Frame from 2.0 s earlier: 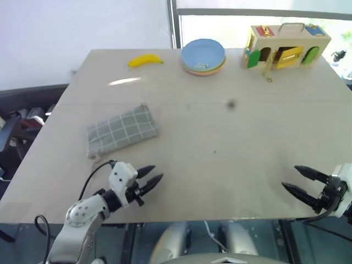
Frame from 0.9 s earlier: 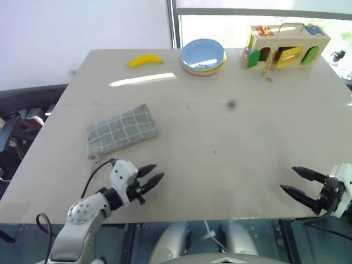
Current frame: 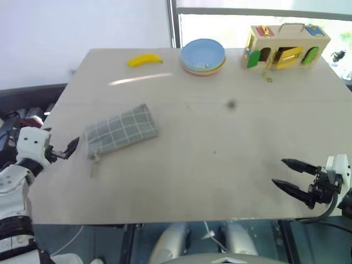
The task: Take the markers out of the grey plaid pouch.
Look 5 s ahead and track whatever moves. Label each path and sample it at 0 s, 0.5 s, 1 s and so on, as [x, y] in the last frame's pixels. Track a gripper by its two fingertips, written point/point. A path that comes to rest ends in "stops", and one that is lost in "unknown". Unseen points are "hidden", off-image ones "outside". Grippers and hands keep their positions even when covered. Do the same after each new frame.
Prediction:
grey plaid pouch: [122, 131] [167, 133] [175, 133] [178, 133] [180, 129] [186, 121] [219, 123] [228, 125] [231, 127] [235, 129] [234, 129]
left gripper: [51, 129]/[79, 137] [133, 139]/[146, 147] [146, 137]/[153, 158] [152, 139]/[151, 165] [158, 137]/[157, 155] [173, 136]/[171, 141] [199, 130]/[197, 135] [206, 133]/[204, 137] stops
right gripper: [281, 160]/[272, 179] [281, 160]/[271, 179] [282, 159]/[270, 178] [282, 158]/[270, 177] [282, 156]/[270, 175] [281, 151]/[268, 170] [238, 137]/[224, 153] [218, 146]/[203, 154] [244, 141]/[237, 145] [276, 133]/[274, 135] [261, 134]/[255, 139]

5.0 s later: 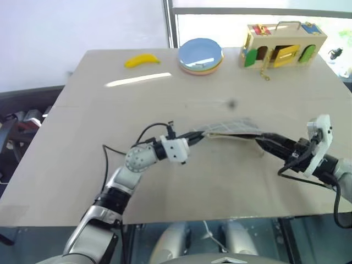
grey plaid pouch: [234, 129] [236, 129] [240, 136] [247, 141] [249, 152] [247, 157] [248, 157] [249, 154] stops
left gripper: [205, 131]/[204, 136] [210, 131]/[208, 136] [212, 134]/[212, 139] [216, 142]/[218, 147] [218, 147]/[220, 152] [219, 155]/[220, 159] [220, 155]/[221, 160] [221, 156]/[222, 160] stops
right gripper: [261, 134]/[255, 139] [245, 133]/[241, 136] [243, 135]/[239, 141] [249, 130]/[247, 154] [248, 144]/[243, 164] [233, 154]/[233, 162] [232, 154]/[230, 159] [235, 151]/[230, 157] [238, 148]/[232, 157] [240, 153]/[236, 158] [240, 153]/[236, 158]

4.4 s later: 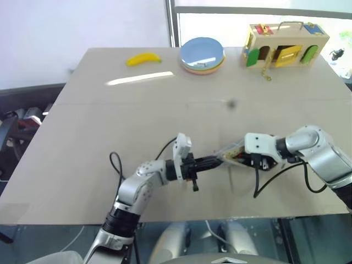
right gripper: [240, 153]/[236, 158] [240, 153]/[236, 158] [240, 153]/[236, 158] [239, 153]/[235, 158] [238, 152]/[234, 157] [241, 143]/[237, 153] [243, 146]/[237, 155] [245, 146]/[242, 158] [238, 154]/[232, 161] [239, 151]/[233, 160] [244, 151]/[240, 161]

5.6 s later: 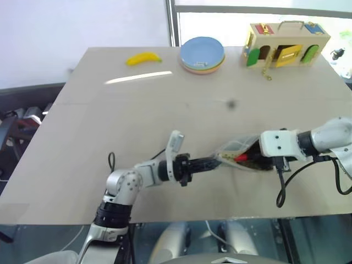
grey plaid pouch: [247, 153] [247, 154] [249, 158] [248, 160] [245, 159] [242, 158] [242, 157] [237, 149] [238, 144] stops
black marker with red cap: [257, 156] [257, 157] [256, 162] hidden hidden hidden hidden hidden [266, 166] [292, 162] [301, 162]
left gripper: [219, 159]/[221, 162] [219, 157]/[221, 160] [219, 157]/[220, 160] [218, 158]/[219, 161] [216, 159]/[218, 162] [215, 161]/[216, 164] [214, 161]/[215, 163] [210, 156]/[211, 160] [210, 153]/[211, 156] stops
right gripper: [248, 148]/[245, 161] [248, 149]/[245, 160] [246, 151]/[243, 162] [237, 154]/[232, 160] [234, 155]/[230, 160] [232, 155]/[228, 161] [231, 156]/[227, 160] [242, 154]/[240, 159] [265, 160]/[266, 169] [296, 160]/[294, 170] [275, 127]/[272, 148]

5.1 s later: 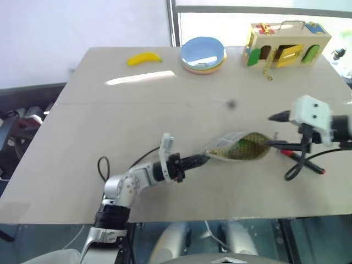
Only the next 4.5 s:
grey plaid pouch: [238, 146] [237, 146] [237, 146] [233, 149] [233, 148] [235, 144] [235, 137] [217, 120] [187, 106] [185, 119]
light green highlighter: [235, 145] [235, 145] [235, 146] [230, 149] [230, 148] [239, 144] [252, 134] [271, 117] [283, 139] [284, 139]
left gripper: [208, 156]/[210, 158] [208, 156]/[210, 158] [211, 153]/[212, 157] [209, 156]/[210, 159] [210, 154]/[211, 158] [208, 150]/[210, 153] [204, 142]/[206, 144] [190, 124]/[191, 127] [167, 114]/[172, 120] [140, 121]/[159, 136]
right gripper: [268, 119]/[265, 143] [246, 144]/[243, 151] [233, 146]/[231, 153] [229, 146]/[231, 158] [227, 146]/[227, 155] [238, 143]/[236, 150] [256, 132]/[252, 141] [274, 114]/[266, 126] [283, 138]/[274, 149] [272, 138]/[261, 158]

